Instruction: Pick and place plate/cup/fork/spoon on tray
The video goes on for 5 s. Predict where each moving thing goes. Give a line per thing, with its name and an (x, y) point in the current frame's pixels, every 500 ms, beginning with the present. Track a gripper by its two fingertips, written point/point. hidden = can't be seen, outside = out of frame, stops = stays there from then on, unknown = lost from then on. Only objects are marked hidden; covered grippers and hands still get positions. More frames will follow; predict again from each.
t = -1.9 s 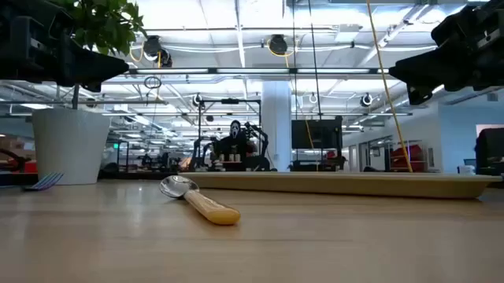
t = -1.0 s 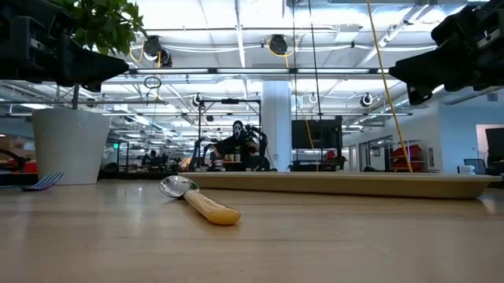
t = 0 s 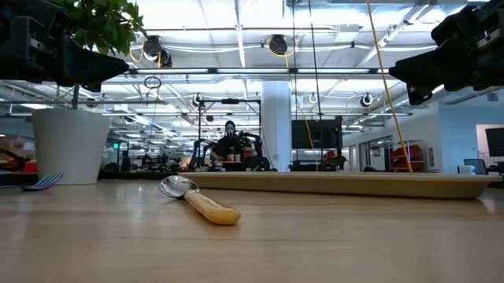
robot's left gripper: (129, 67)/(124, 64) (129, 67)/(124, 64) (129, 67)/(124, 64) (129, 67)/(124, 64) (127, 32)/(122, 24) outside (192, 15)/(192, 12) (193, 33)/(192, 31) (183, 33)/(181, 30) (182, 31)/(179, 28) (189, 26)/(186, 25)
robot's right gripper: (397, 74)/(392, 78) (396, 59)/(391, 65) (398, 31)/(391, 38) outside (327, 101)/(327, 106) (309, 123)/(306, 123) (269, 129)/(272, 134) (306, 149)/(308, 154) (466, 86)/(446, 102) outside outside

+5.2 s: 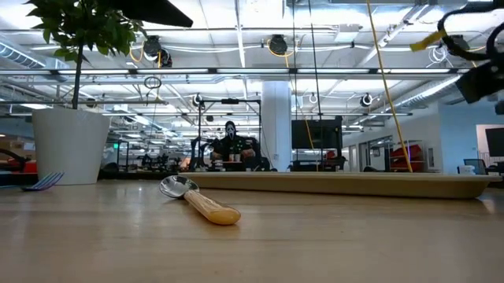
dark round plate: hidden hidden hidden (354, 118) (324, 155) (321, 169) stops
robot's left gripper: (194, 25)/(192, 24) (198, 20)/(197, 20) (198, 20)/(196, 20) (197, 8)/(194, 7) (190, 5)/(186, 4) (188, 7)/(185, 7) (188, 6)/(184, 5) (188, 8)/(185, 8) (188, 19)/(187, 20) (172, 42)/(172, 44) (159, 54)/(155, 53)
robot's right gripper: outside outside outside (382, 114)/(382, 114) (357, 146)/(357, 146) (347, 163)/(348, 162) (344, 160)/(350, 159) (345, 139)/(350, 139) (326, 68)/(328, 75) (266, 16)/(265, 48) (244, 45)/(243, 76)

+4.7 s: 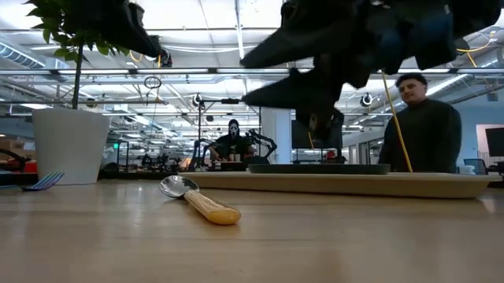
spoon with wooden handle: (200, 200) (200, 200) (200, 200) (200, 200) (200, 200) (200, 200) (200, 200) (194, 201) (204, 201) (243, 197) (283, 193)
robot's left gripper: (159, 56)/(156, 56) (163, 69)/(159, 67) (157, 103)/(155, 102) (158, 68)/(157, 66) (163, 52)/(162, 48) (165, 55)/(167, 51) (160, 42)/(164, 39) (157, 34)/(161, 31) (152, 27)/(155, 23) (150, 22)/(152, 18) (151, 21)/(153, 17)
robot's right gripper: (252, 63)/(253, 94) (226, 20)/(225, 47) (242, 119)/(239, 124) (244, 67)/(231, 72) (213, 114)/(193, 109) (210, 139)/(217, 149) (185, 136)/(211, 151) (179, 189)/(212, 204) (212, 224)/(229, 229) (268, 243)/(269, 243) (294, 128)/(294, 128)

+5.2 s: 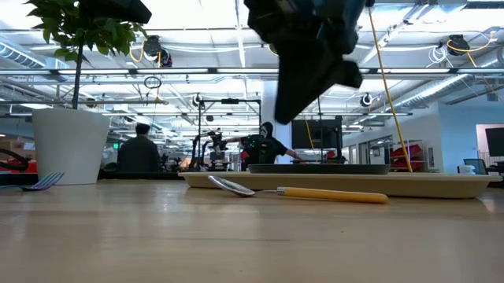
spoon with wooden handle: (298, 192) (298, 192) (298, 192) (312, 180) (379, 118) (439, 77) (466, 117) (462, 149) (426, 160) (410, 178) (413, 178)
robot's left gripper: (151, 21)/(153, 17) (150, 20)/(152, 15) (150, 19)/(152, 15) (150, 19)/(152, 15) (150, 19)/(152, 15) (154, 12)/(155, 8) outside outside outside outside outside
robot's right gripper: (286, 123)/(287, 123) (292, 172)/(304, 175) (308, 196)/(316, 193) (317, 203)/(317, 202) (288, 124)/(290, 126) (443, 69)/(447, 70) (470, 117)/(474, 117) (472, 142)/(476, 142) (411, 157)/(415, 158) (399, 181)/(403, 182) (404, 183)/(408, 183)

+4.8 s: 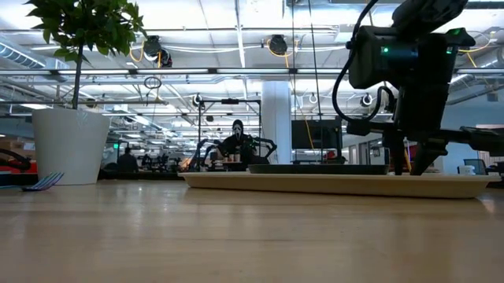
spoon with wooden handle: (409, 178) (417, 178) (421, 168) (432, 171) (433, 171) (430, 176) stops
beige tray: (340, 184) (349, 185) stops
robot's right gripper: (400, 182)/(404, 183) (411, 183)/(415, 184) (414, 163)/(418, 163) (426, 167)/(433, 167) (427, 169)/(437, 169) (414, 169)/(439, 169) (420, 168)/(444, 166) (388, 126)/(407, 130) (403, 109)/(408, 117) (452, 164)/(444, 159) (448, 190)/(440, 185)

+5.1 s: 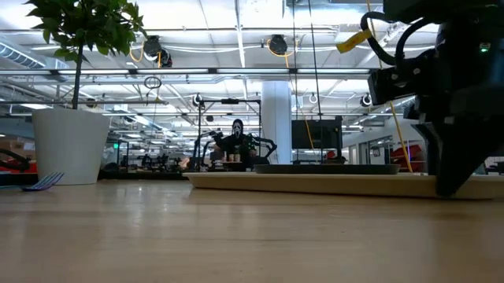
dark round plate: (326, 171) (283, 172) (282, 173) (281, 174) (281, 174) (285, 174) stops
spoon with wooden handle: (426, 178) (384, 179) (401, 181) (418, 183) (421, 183) (428, 184) stops
beige tray: (347, 185) (299, 185) (292, 188) (285, 191) stops
robot's left gripper: outside outside outside (167, 1)/outside (168, 0)/outside outside outside outside outside outside outside
robot's right gripper: (443, 195)/(438, 192) (435, 196)/(431, 194) outside/(499, 202) outside outside outside outside/(495, 151) (387, 51)/(376, 50) (375, 23)/(371, 21) (384, 11)/(380, 15) (387, 8)/(381, 15)

